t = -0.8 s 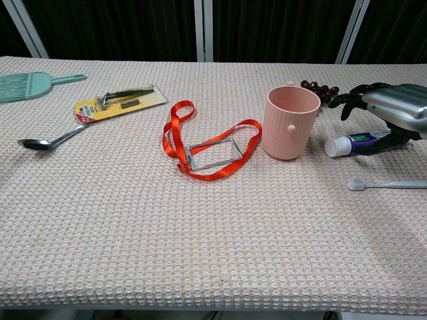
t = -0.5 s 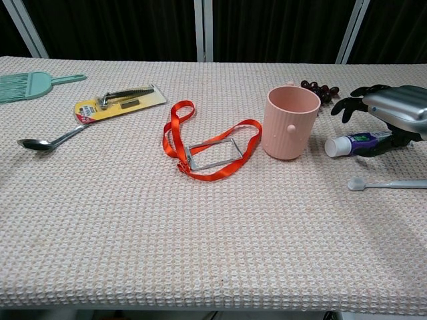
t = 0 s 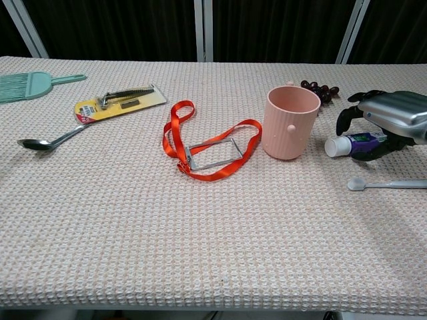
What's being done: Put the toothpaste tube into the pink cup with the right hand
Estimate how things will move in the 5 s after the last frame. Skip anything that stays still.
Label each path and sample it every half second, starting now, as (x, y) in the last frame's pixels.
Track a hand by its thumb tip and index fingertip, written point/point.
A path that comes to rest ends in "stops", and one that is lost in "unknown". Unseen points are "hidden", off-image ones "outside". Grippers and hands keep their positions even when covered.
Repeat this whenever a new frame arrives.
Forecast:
purple toothpaste tube with white cap: (366, 143) (389, 106) (395, 66) (327, 25) (306, 60) (294, 84) (287, 98) (283, 103) stops
right robot hand: (352, 156)/(338, 134) (381, 116)/(372, 91) (392, 68)/(388, 45) (328, 0)/(332, 0) (303, 44)/(310, 32) (289, 73)/(297, 57) (282, 90)/(289, 74) (280, 100)/(286, 79) (285, 103)/(288, 78) (337, 94)/(337, 60) (403, 105)/(401, 62)

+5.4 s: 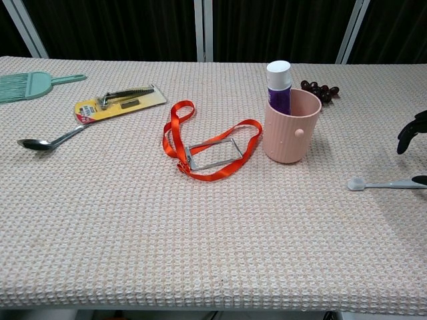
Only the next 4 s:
light grey toothbrush: (394, 184) (394, 184) (394, 184) (395, 180) (401, 132) (367, 57) (307, 56) (299, 102) (288, 119)
right robot hand: (412, 179)/(400, 153) (400, 190)/(391, 170) (393, 191)/(388, 177) (391, 186)/(392, 178) (396, 137)/(399, 128) (361, 54)/(367, 42) (298, 36)/(307, 11) (311, 70)/(323, 20) (396, 78)/(415, 23)

